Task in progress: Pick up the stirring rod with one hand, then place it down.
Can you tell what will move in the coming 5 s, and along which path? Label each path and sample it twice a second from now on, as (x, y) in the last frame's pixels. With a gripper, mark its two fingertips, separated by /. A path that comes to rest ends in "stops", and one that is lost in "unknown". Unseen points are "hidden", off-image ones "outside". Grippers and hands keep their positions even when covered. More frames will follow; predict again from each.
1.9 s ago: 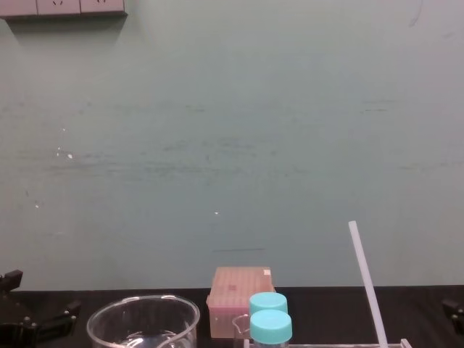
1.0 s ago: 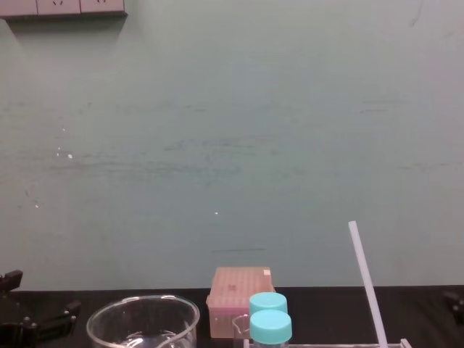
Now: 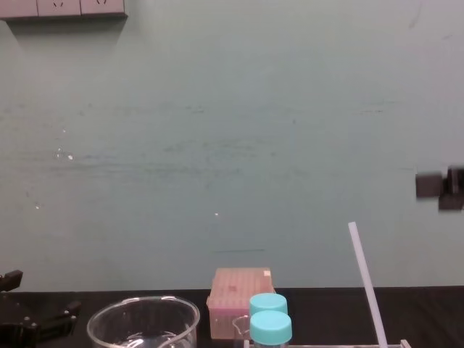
white stirring rod: (376, 318) (376, 318) (376, 318) (376, 318) (377, 318) (378, 319) (379, 319) (381, 319) (384, 299) (386, 235) (377, 174)
right gripper: (418, 186)/(441, 198) (388, 229)/(395, 236) (359, 262)/(353, 265) (342, 268)/(332, 274) (338, 278)/(329, 284) (341, 277)/(335, 282) (345, 276)/(341, 279) (347, 276)/(343, 278) (350, 252)/(348, 254) (355, 182)/(353, 183) (353, 123)/(351, 123)

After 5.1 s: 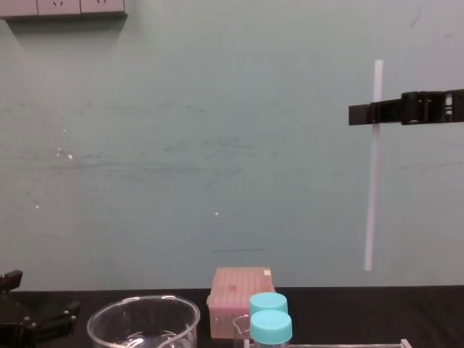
white stirring rod: (374, 165) (360, 170) (361, 169) (361, 169) (361, 169) (361, 169) (361, 169) (361, 169) (369, 158) (397, 189) (402, 232)
right gripper: (352, 115)/(350, 115) (337, 123)/(336, 124) (338, 122)/(336, 123) (338, 122)/(336, 123) (338, 122)/(336, 123) (338, 122)/(336, 123) (338, 122)/(336, 123) (338, 122)/(336, 123) (346, 108)/(345, 109) (368, 132)/(367, 134) (371, 175)/(370, 178)

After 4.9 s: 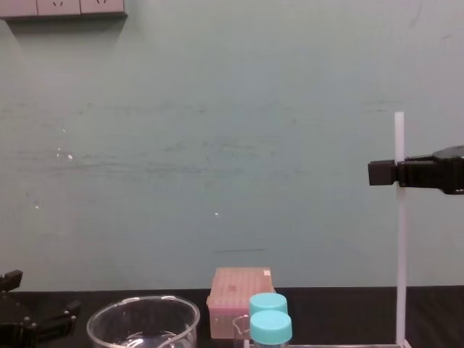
white stirring rod: (402, 229) (401, 243) (401, 256) (396, 284) (391, 304) (391, 314) (391, 316) (389, 314) (388, 316) (386, 320) (386, 320)
right gripper: (371, 172)/(370, 175) (371, 187)/(369, 190) (370, 202)/(368, 206) (364, 233)/(362, 237) (360, 253)/(357, 258) (359, 265)/(356, 269) (359, 267)/(354, 275) (358, 263)/(349, 278) (360, 256)/(346, 275) (364, 247)/(345, 268) (371, 242)/(378, 253)

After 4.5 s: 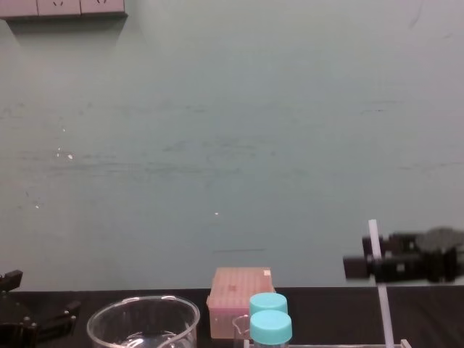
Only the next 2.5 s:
right gripper: (364, 247)/(345, 268) (371, 242)/(378, 253) (379, 236)/(411, 239) (385, 232)/(437, 228) stops

